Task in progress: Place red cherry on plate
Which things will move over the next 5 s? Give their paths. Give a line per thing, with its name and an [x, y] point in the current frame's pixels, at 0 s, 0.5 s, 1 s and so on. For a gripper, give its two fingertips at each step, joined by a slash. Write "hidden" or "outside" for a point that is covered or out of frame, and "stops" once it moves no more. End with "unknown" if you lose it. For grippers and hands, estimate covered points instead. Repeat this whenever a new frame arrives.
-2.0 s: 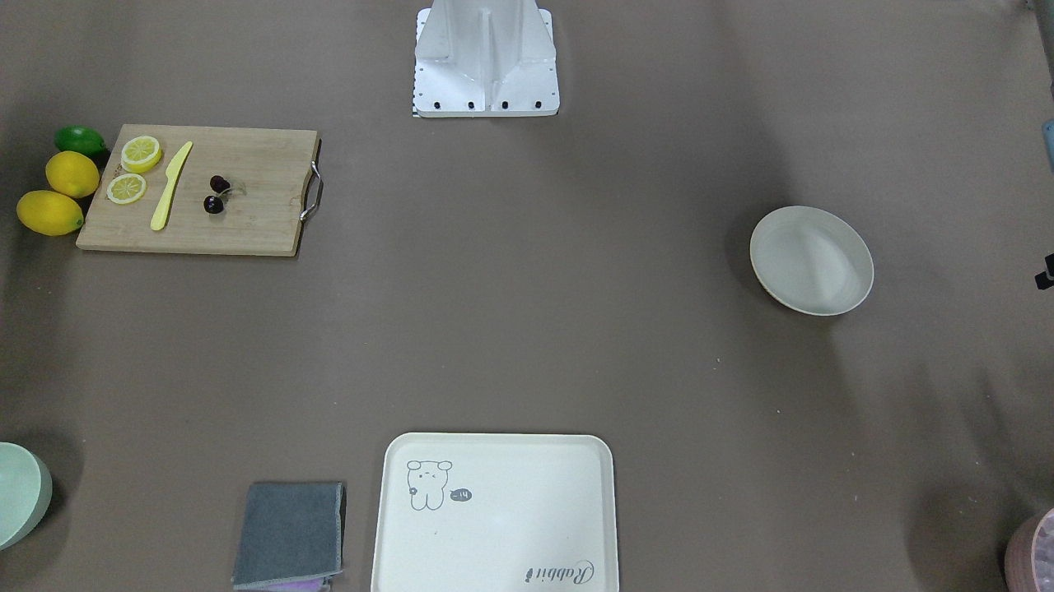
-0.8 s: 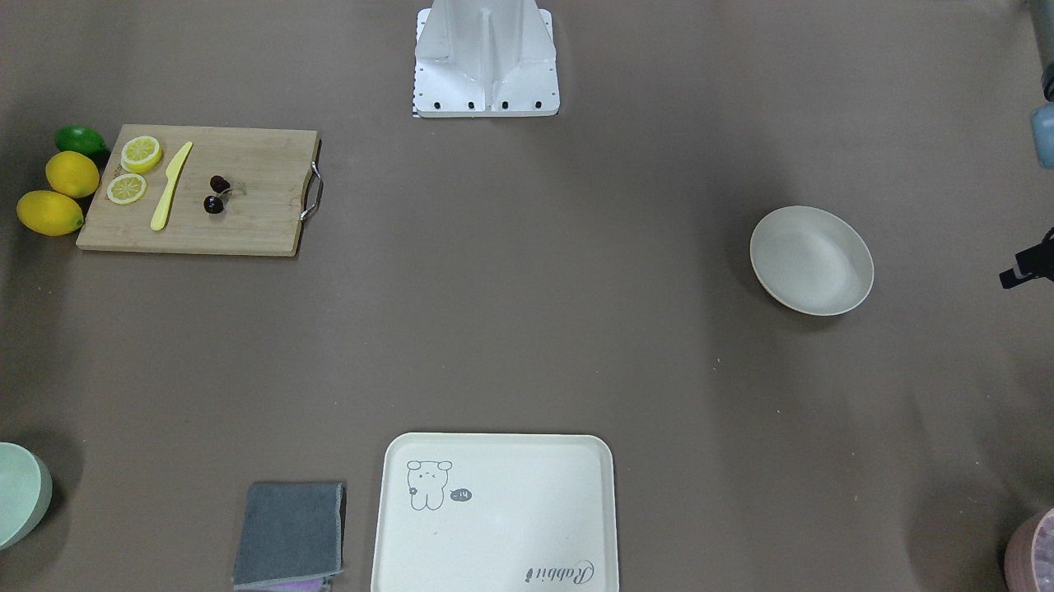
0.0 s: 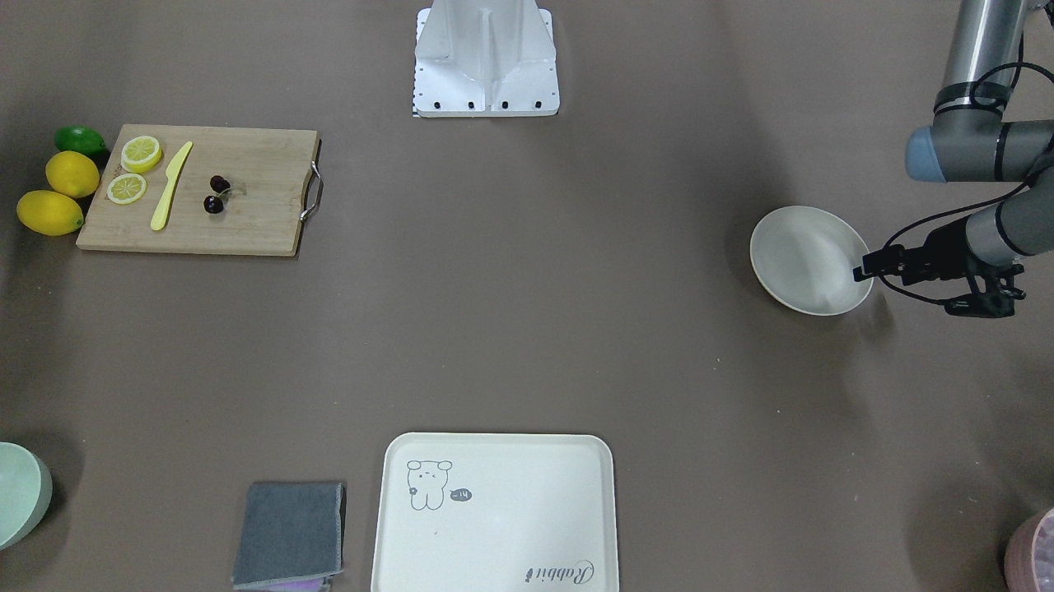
round white plate: [812, 260] [811, 262] [804, 276] [741, 297] [658, 317] [544, 277] [496, 261] [487, 260] [479, 258] stops
robot's left gripper: [903, 281]/[858, 276] [872, 278]/[854, 276] [859, 275]/[856, 275] [822, 280]/[820, 280] [715, 292]/[713, 292] [583, 250]/[581, 250] [538, 230]/[534, 231] [557, 231]/[524, 239] [702, 279]/[648, 285] [911, 301]/[850, 296] outside/[1003, 292]

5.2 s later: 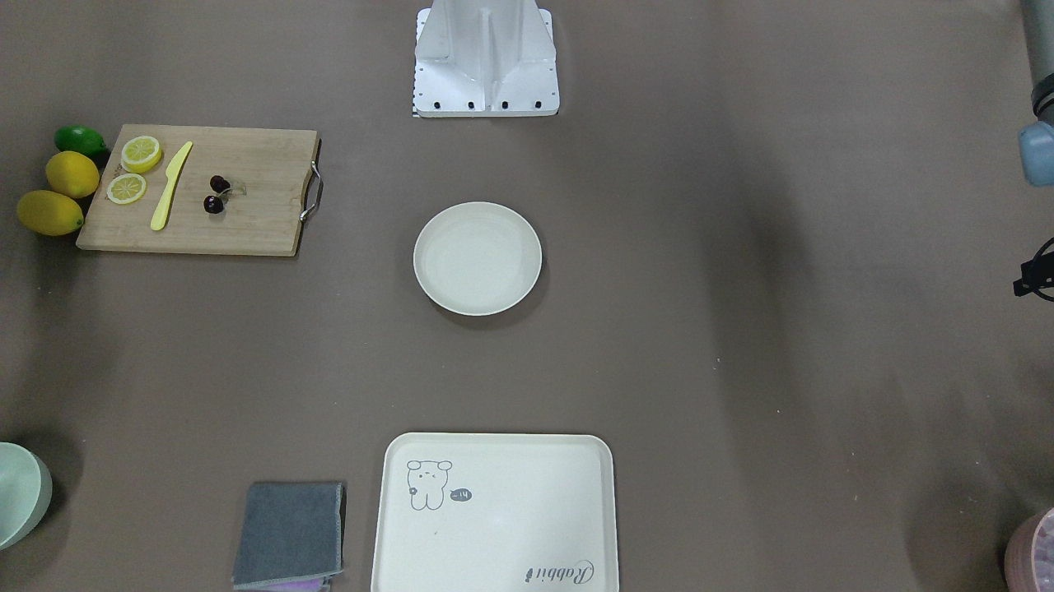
pair of dark red cherries: [217, 194] hidden hidden hidden [218, 194] [220, 195] [223, 195] [241, 200] [282, 209] [394, 228] [450, 240]
robot's left gripper: outside/[1018, 291] outside/[1016, 293] outside/[1000, 293] outside/[995, 292] [1052, 296]/[994, 291] stops
robot's right gripper: outside [166, 253]/[102, 252] [237, 214]/[176, 211] [234, 205]/[173, 201] [239, 202]/[181, 200] [243, 206]/[194, 205] [233, 204]/[215, 204] [229, 205]/[217, 205] [282, 218]/[269, 217] [382, 236]/[370, 235] [473, 250]/[462, 248]

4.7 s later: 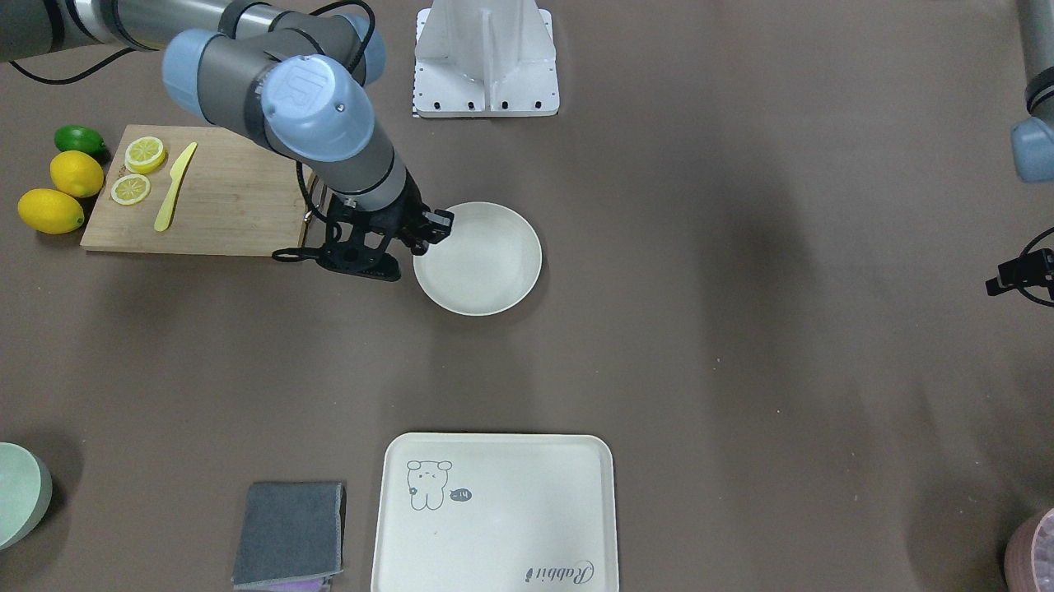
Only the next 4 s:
pair of dark red cherries: [432, 235] [460, 242] [487, 248] stops
robot's left gripper: [1048, 294]/[991, 289] [1044, 294]/[986, 289] [1041, 296]/[983, 291] [1041, 296]/[983, 291] [1044, 293]/[987, 287] outside/[1033, 277] outside outside outside
robot's right gripper: [425, 243]/[413, 241] [484, 250]/[473, 249] [469, 260]/[430, 254] [302, 288]/[239, 282] [84, 298]/[6, 301] outside outside outside outside

